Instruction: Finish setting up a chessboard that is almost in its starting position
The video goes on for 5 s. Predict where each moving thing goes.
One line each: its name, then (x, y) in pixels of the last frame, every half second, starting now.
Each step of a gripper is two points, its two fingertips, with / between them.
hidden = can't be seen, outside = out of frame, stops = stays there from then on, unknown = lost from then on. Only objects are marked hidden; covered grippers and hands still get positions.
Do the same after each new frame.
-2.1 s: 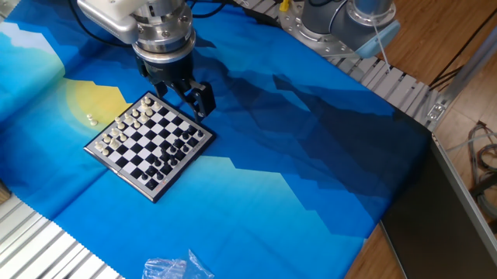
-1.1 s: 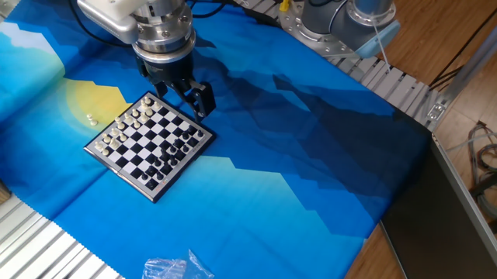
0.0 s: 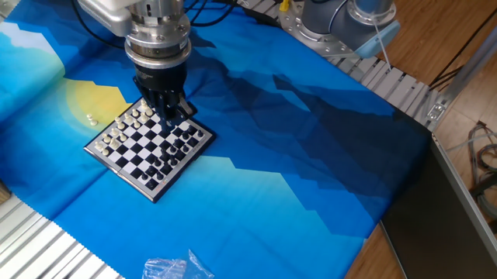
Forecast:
gripper: (168, 127)/(167, 127) (166, 126)/(166, 125) (169, 124)/(169, 123) (172, 124)/(172, 124) (173, 117)/(172, 117) (172, 113)/(171, 113) (154, 107)/(153, 106) (122, 103)/(121, 102) (113, 104)/(113, 104) (113, 103)/(113, 103) (103, 103)/(103, 102)

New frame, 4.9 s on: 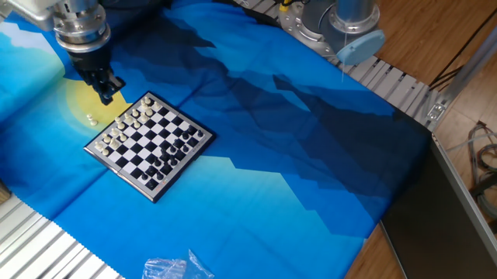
gripper: (108, 102)/(108, 102) (91, 102)/(91, 102) (82, 105)/(82, 105) (83, 111)/(79, 108) (87, 115)/(75, 108) (89, 115)/(75, 108) (90, 115)/(76, 109) (94, 117)/(81, 111) (95, 120)/(83, 114) stops

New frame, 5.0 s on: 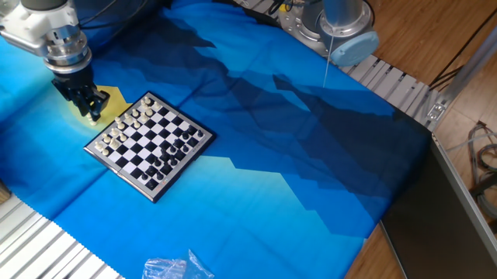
white chess piece: (92, 120) (92, 120) (92, 120) (92, 120) (92, 120) (92, 120) (91, 120) (89, 116) (86, 110) (84, 105) (85, 94)
gripper: (98, 120)/(86, 115) (98, 118)/(89, 114) (98, 117)/(89, 113) (98, 117)/(89, 113) (97, 118)/(89, 114) (96, 120)/(87, 116) (93, 118)/(88, 116) (93, 117)/(89, 115) (91, 112)/(87, 111) (83, 101)/(81, 100) (82, 90)/(80, 89)

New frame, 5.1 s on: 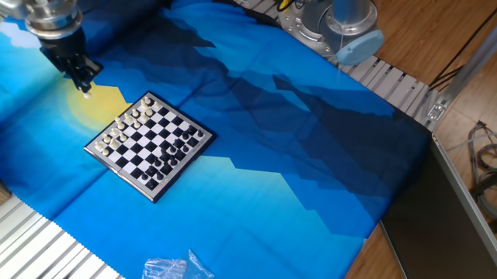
white chess piece: (85, 92) (97, 99) (110, 108) (119, 114) (121, 120) (123, 125) (124, 126) (126, 128) stops
gripper: (85, 89)/(83, 88) (99, 95)/(97, 93) (113, 104)/(112, 103) (118, 111)/(117, 111) (120, 117)/(120, 117) (121, 122)/(121, 122) (123, 125)/(122, 125) (125, 125)/(125, 125) stops

